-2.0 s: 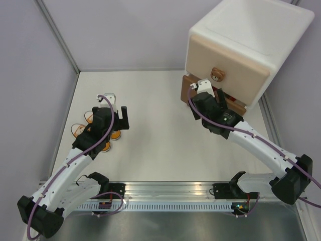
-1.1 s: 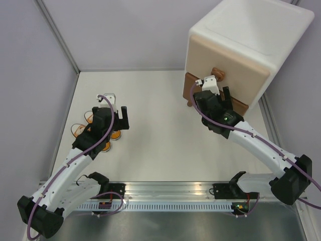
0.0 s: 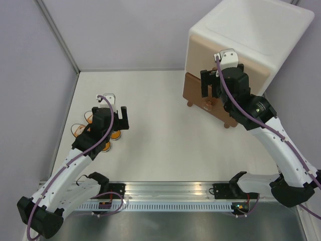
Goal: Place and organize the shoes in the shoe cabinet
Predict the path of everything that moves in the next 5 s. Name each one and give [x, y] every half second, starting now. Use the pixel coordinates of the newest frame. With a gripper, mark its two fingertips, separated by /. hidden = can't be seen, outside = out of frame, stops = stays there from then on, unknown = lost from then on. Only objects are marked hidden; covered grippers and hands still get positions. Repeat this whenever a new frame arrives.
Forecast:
robot's left gripper: [108, 118]/[126, 117] [108, 118]/[126, 117] [108, 118]/[126, 117] [108, 118]/[126, 117] [108, 118]/[126, 118] [129, 105]/[148, 107] [170, 88]/[189, 95] [195, 77]/[214, 85] [203, 78]/[218, 85] [211, 81]/[211, 81] [200, 79]/[218, 88]
robot's right gripper: [206, 83]/[229, 79] [204, 79]/[226, 73] [201, 82]/[221, 73] [198, 87]/[216, 76] [202, 85]/[221, 74] [226, 67]/[251, 63] [253, 60]/[281, 66] [259, 63]/[287, 71] [256, 64]/[284, 71] [251, 64]/[279, 69] [256, 61]/[283, 67]

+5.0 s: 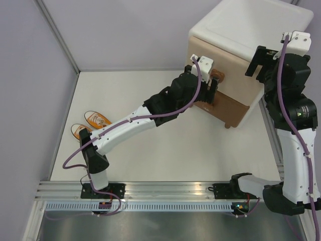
beige drawer with bear knob: [225, 71] [225, 71] [225, 71] [224, 71] [223, 72] [223, 72] [223, 72] [223, 72] [223, 72] [222, 73] [218, 76]
robot's left gripper: [201, 80]/[217, 87] [204, 71]/[224, 78] [210, 76]/[224, 81] [210, 76]/[223, 81] [208, 84]/[212, 86] [197, 79]/[215, 86] [202, 72]/[223, 81] [204, 73]/[222, 82] [210, 75]/[222, 81] [208, 77]/[220, 82] [201, 81]/[212, 87]

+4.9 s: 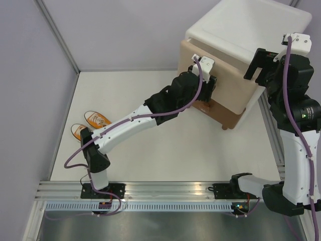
beige drawer with bear knob: [219, 75] [214, 80] [208, 86] [202, 91] [201, 94] stops
robot's left gripper: [202, 80]/[214, 85] [194, 90]/[206, 96] [181, 102]/[192, 108] [171, 112]/[183, 119] [171, 121]/[181, 128] [164, 122]/[174, 128] [151, 121]/[167, 131] [142, 112]/[161, 119] [133, 73]/[154, 74] [109, 76]/[127, 70] [108, 121]/[121, 115]
robot's right gripper: [253, 65]/[279, 70] [252, 67]/[278, 72] [251, 68]/[277, 73] [251, 68]/[276, 73] [250, 68]/[276, 74] [249, 70]/[274, 75] [249, 69]/[274, 73] [252, 66]/[279, 68] [244, 82]/[270, 81] [242, 92]/[267, 91] [236, 103]/[259, 100]

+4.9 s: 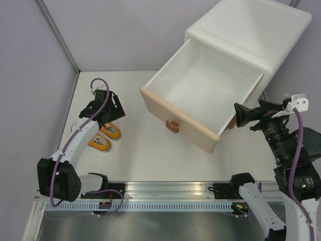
orange sneaker: [102, 126] [102, 126] [102, 126] [102, 126] [103, 126] [103, 121] [107, 96] [109, 63] [139, 49] [174, 60] [186, 68]
robot's left gripper: [108, 119]/[122, 113] [110, 122]/[120, 117] [109, 126]/[118, 120] [108, 127]/[116, 122] [112, 131]/[116, 128] [114, 128]/[114, 128] [113, 105]/[113, 105] [124, 73]/[124, 73] [147, 61]/[147, 61] [182, 79]/[182, 79] [195, 85]/[195, 85]
robot's right gripper: [237, 103]/[259, 99] [234, 105]/[256, 101] [233, 105]/[255, 100] [233, 105]/[255, 100] [233, 105]/[255, 100] [233, 105]/[255, 101] [234, 106]/[256, 101] [235, 109]/[257, 105] [236, 111]/[258, 106] [237, 112]/[259, 107] [238, 114]/[260, 109]

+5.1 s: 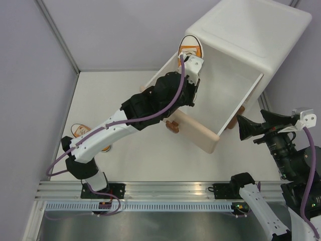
orange sneaker: [190, 70] [195, 86] [209, 92] [214, 92] [214, 97] [213, 101] stops
robot's left gripper: [197, 86]/[197, 86] [202, 100]/[202, 100] [211, 106]/[211, 106] [216, 107]/[216, 107] [216, 106]/[217, 107] [209, 98]/[219, 108] [203, 86]/[220, 102] [188, 73]/[209, 87] [142, 60]/[165, 64] [101, 72]/[123, 68] [93, 115]/[110, 108]
robot's right gripper: [239, 114]/[261, 109] [242, 113]/[265, 109] [244, 113]/[267, 110] [246, 112]/[270, 109] [247, 108]/[271, 105] [246, 107]/[270, 104] [246, 107]/[270, 104] [246, 107]/[271, 104] [246, 107]/[270, 104] [242, 107]/[266, 104] [239, 108]/[262, 104]

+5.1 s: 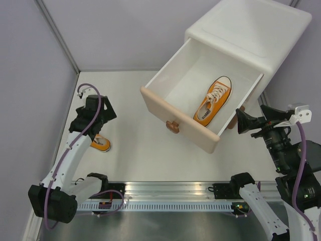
orange sneaker: [91, 138] [91, 138] [91, 138] [91, 138] [91, 138] [91, 138] [96, 121] [101, 92] [100, 65] [126, 52] [177, 58]
robot's left gripper: [93, 120]/[110, 113] [90, 142]/[102, 131] [91, 149]/[99, 139] [90, 147]/[95, 138] [94, 151]/[98, 145] [97, 148]/[97, 148] [93, 133]/[93, 133] [99, 108]/[99, 108] [99, 85]/[99, 85] [122, 74]/[122, 74] [160, 71]/[160, 71]
robot's right gripper: [238, 108]/[261, 104] [238, 109]/[261, 104] [239, 111]/[262, 106] [236, 113]/[259, 108] [235, 114]/[258, 109] [236, 114]/[259, 109] [235, 114]/[258, 109] [235, 114]/[258, 109] [235, 115]/[258, 109] [236, 115]/[259, 110] [238, 115]/[261, 110]

